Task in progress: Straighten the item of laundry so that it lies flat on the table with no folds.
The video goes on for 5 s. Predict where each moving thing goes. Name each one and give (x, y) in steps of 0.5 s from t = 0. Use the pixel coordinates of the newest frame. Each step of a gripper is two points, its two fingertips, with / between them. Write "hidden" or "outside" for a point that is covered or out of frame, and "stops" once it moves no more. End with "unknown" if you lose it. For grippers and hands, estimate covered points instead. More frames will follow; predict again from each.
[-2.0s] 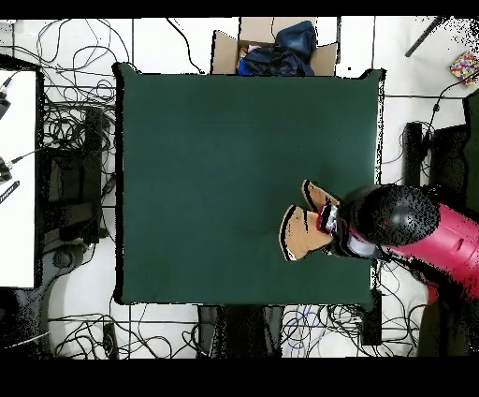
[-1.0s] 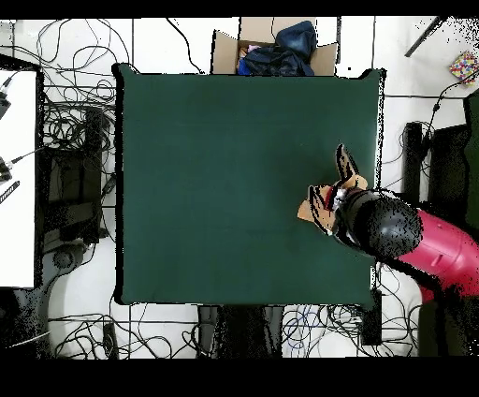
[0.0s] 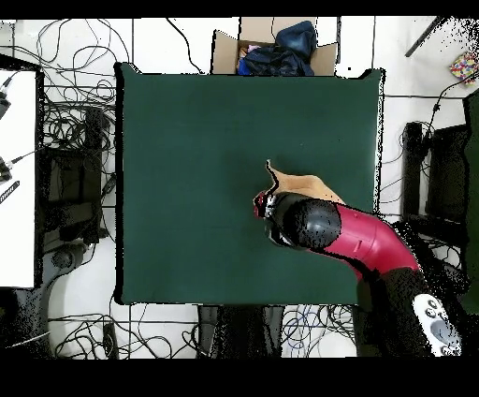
orange towel: (301, 197) (268, 204) (233, 212) (210, 223) (207, 230) (213, 231) (207, 237) stops
gripper: (274, 204)/(274, 204) (235, 209)/(235, 209) (190, 223)/(190, 223) (171, 246)/(171, 246) (179, 248)/(179, 248) (184, 249)/(200, 250) (189, 252)/(205, 254) (210, 229)/(226, 231) (241, 199)/(257, 203) (259, 190)/(274, 194) (283, 196)/(297, 201)

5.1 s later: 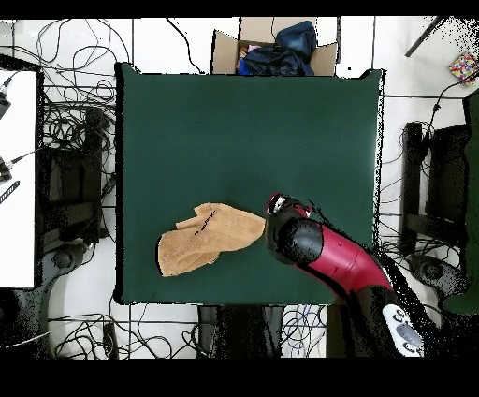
orange towel: (207, 237) (207, 237) (207, 237) (207, 237) (205, 239) (203, 239) (203, 238) (213, 233) (235, 226) (246, 226) (249, 237)
gripper: (283, 199)/(297, 204) (272, 208)/(285, 212) (255, 216)/(268, 219) (250, 220)/(262, 223) (244, 227)/(256, 230) (244, 228)/(252, 230) (248, 224)/(248, 224) (264, 214)/(264, 214) (297, 206)/(297, 206) (304, 210)/(304, 210) (291, 236)/(291, 236)

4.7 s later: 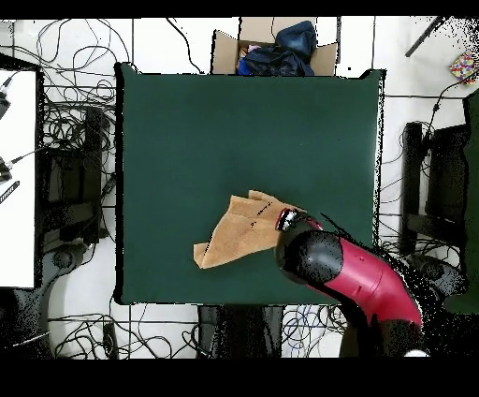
orange towel: (248, 228) (250, 243) (248, 223) (247, 206) (245, 200) (242, 201) (242, 196) stops
gripper: (300, 219)/(300, 219) (284, 244)/(284, 244) (282, 207)/(282, 207) (289, 165)/(289, 165) (281, 164)/(281, 164) (248, 165)/(248, 165) (222, 164)/(237, 165) (240, 168)/(255, 170) (245, 171)/(260, 174) (251, 178)/(265, 180) (263, 191)/(276, 194)

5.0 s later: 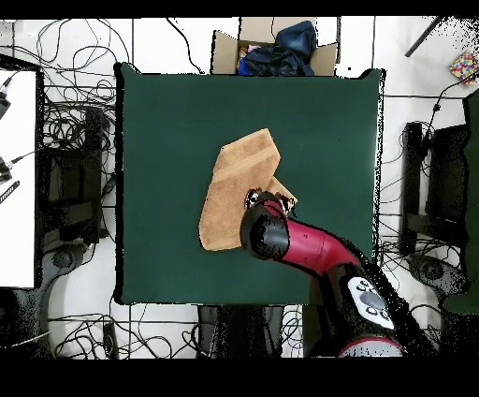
orange towel: (243, 193) (243, 193) (243, 193) (243, 193) (243, 193) (245, 193) (257, 197) (282, 209) (297, 220) stops
gripper: (262, 191)/(276, 194) (271, 203)/(284, 206) (270, 209)/(282, 211) (275, 208)/(276, 209) (276, 209)/(276, 209) (276, 209)/(276, 209) (299, 221)/(299, 221) (328, 240)/(328, 240) (339, 252)/(339, 252) (328, 243)/(341, 248) (311, 220)/(325, 225)

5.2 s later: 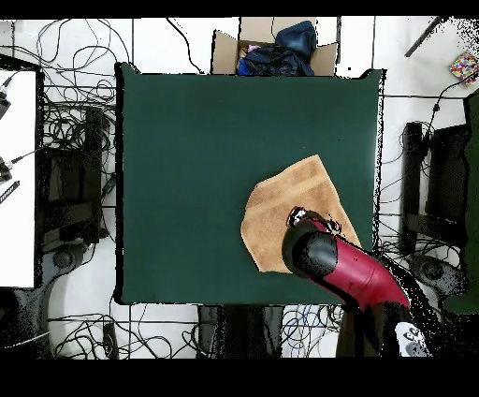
gripper: (305, 211)/(319, 216) (287, 201)/(299, 207) (271, 198)/(283, 203) (262, 201)/(274, 206) (274, 195)/(286, 200) (298, 204)/(310, 210) (302, 210)/(314, 215) (302, 210)/(314, 215) (301, 205)/(313, 210) (308, 191)/(320, 196) (315, 178)/(327, 183)

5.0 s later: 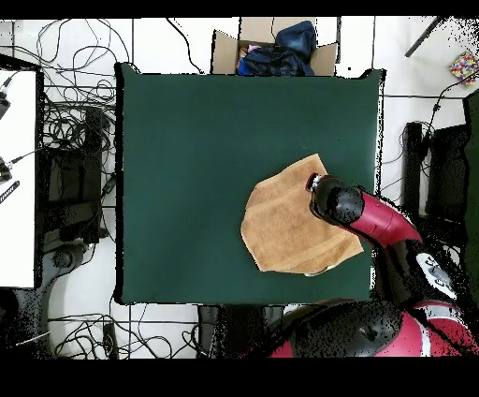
orange towel: (299, 220) (299, 220) (299, 219) (299, 219) (300, 217) (305, 207) (311, 192) stops
gripper: (315, 179)/(327, 184) (313, 177)/(325, 182) (318, 179)/(322, 180) (320, 179)/(320, 179) (322, 176)/(322, 176) (329, 165)/(329, 165) (334, 147)/(334, 147) (333, 149)/(344, 150) (344, 158)/(359, 160) (342, 186)/(357, 189) (319, 214)/(332, 218)

